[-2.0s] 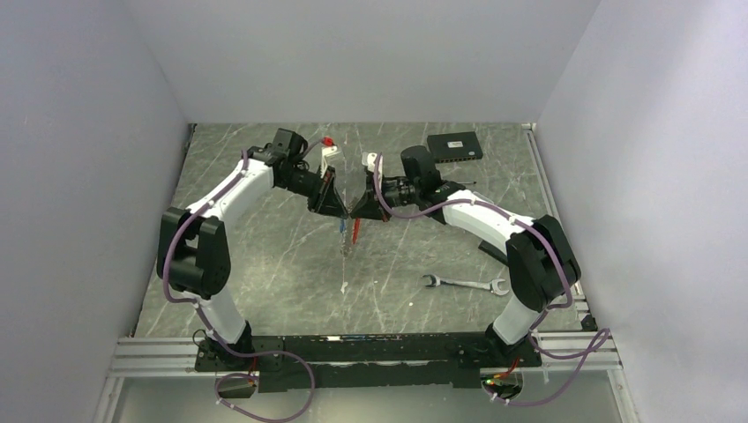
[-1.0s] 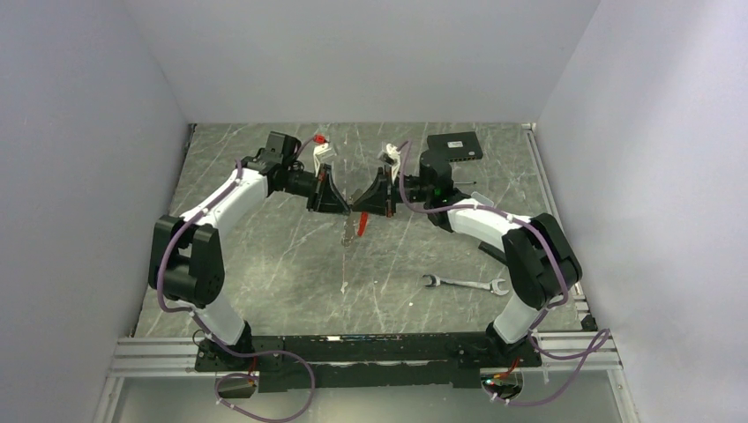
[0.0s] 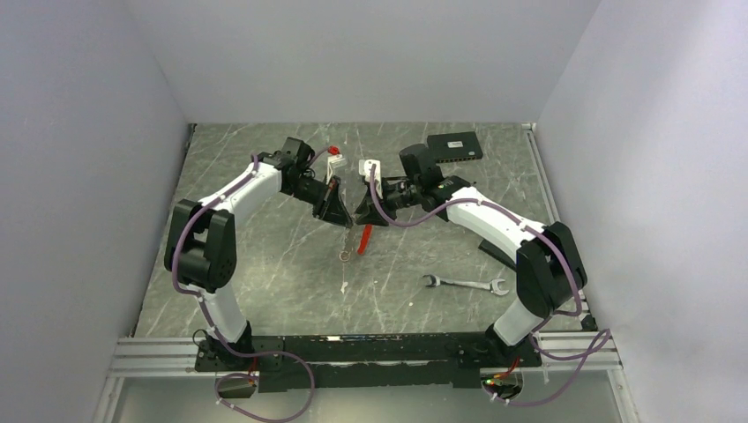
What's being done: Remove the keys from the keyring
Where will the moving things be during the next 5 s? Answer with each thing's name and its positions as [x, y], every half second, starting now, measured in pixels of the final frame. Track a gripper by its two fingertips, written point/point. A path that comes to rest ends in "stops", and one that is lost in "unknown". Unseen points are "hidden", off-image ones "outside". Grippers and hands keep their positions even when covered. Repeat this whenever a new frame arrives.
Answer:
metal keyring with red handle: [356, 238] [358, 240] [352, 237] [350, 224] [348, 241] [341, 245] [342, 243] [349, 240] stops
robot's left gripper: [352, 225]/[352, 225] [353, 225]/[353, 225] [352, 224]/[352, 225] [344, 209]/[345, 212] [342, 211]/[343, 214] [334, 215]/[335, 218] [341, 217]/[341, 220] [343, 221]/[343, 224] [344, 223]/[344, 223] [347, 226]/[347, 228] [347, 226]/[347, 228]

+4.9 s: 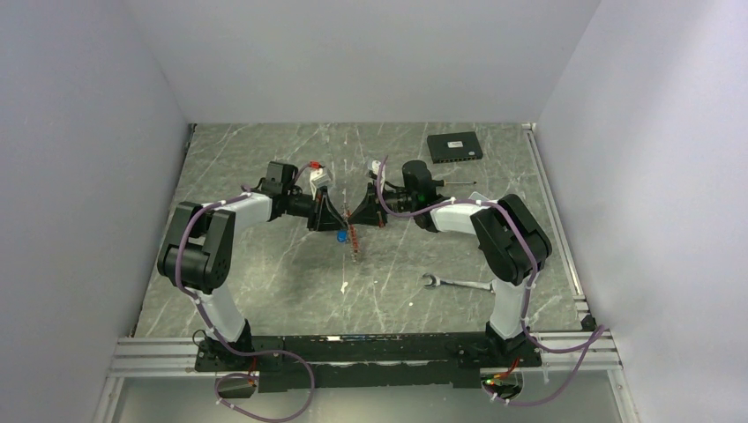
metal keyring with red handle: [353, 236] [353, 237] [353, 239] [352, 243] [356, 245] [359, 250] [359, 252] [361, 254] [359, 253] [359, 251] [358, 247]
robot's right gripper: [347, 221]/[347, 221] [348, 222]/[348, 222] [348, 222]/[348, 222] [349, 225]/[349, 225] [350, 228]/[350, 225] [353, 227]/[352, 221] [351, 232]/[351, 227] [352, 233]/[351, 229] [353, 236]/[353, 232] [352, 233]/[352, 233] [349, 228]/[349, 228]

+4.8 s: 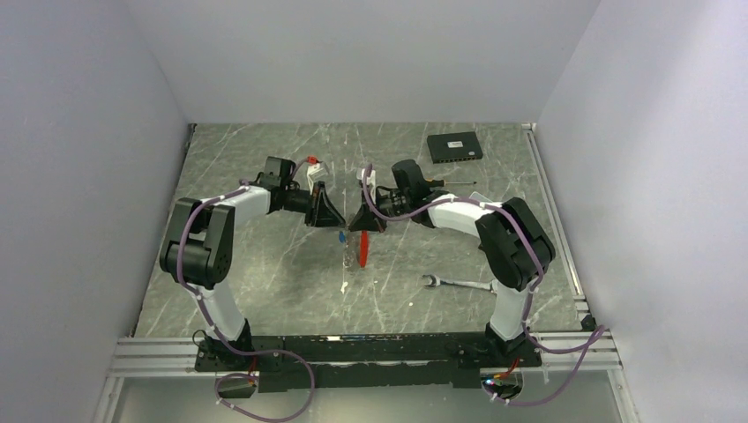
robot's left gripper: [345, 222]/[345, 224] [347, 227]/[347, 228] [351, 228]/[351, 230] [352, 229]/[352, 229] [351, 239]/[351, 239] [353, 235]/[353, 235] [353, 235]/[353, 235] [352, 234]/[352, 236] [347, 226]/[348, 232] [348, 230]/[349, 233] [353, 237]/[353, 237]

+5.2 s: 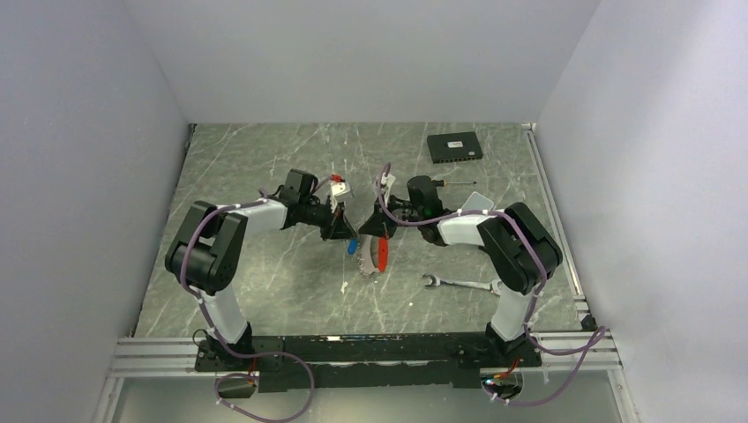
metal keyring with red handle: [373, 252] [374, 252] [374, 248] [370, 241] [368, 241] [369, 243] [368, 242] [362, 247] [354, 251] stops
robot's left gripper: [357, 237]/[357, 237] [360, 238]/[360, 238] [362, 236]/[362, 237] [342, 221]/[343, 224] [352, 226]/[353, 230] [355, 229]/[356, 233] [354, 226]/[355, 231] [356, 228]/[357, 231] [353, 231]/[353, 231] [348, 237]/[348, 237] [347, 236]/[347, 236]

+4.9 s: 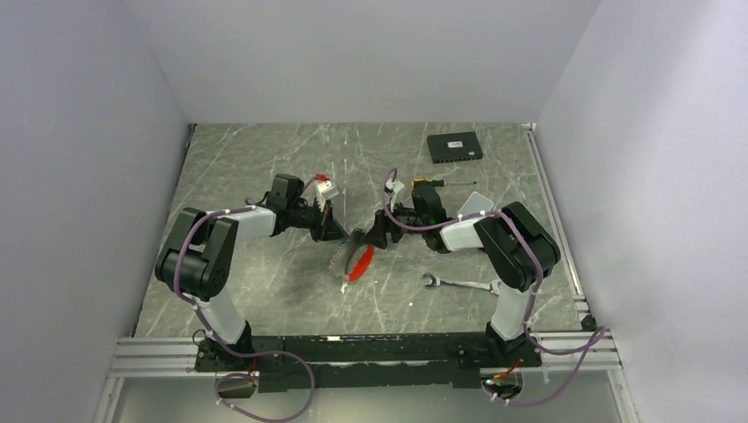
robot's right gripper: [361, 240]/[372, 230] [354, 245]/[363, 235] [353, 241]/[358, 233] [354, 241]/[358, 233] [363, 239]/[367, 231] [349, 242]/[350, 237] [346, 244]/[348, 239] [344, 240]/[344, 240] [344, 239]/[344, 239] stops

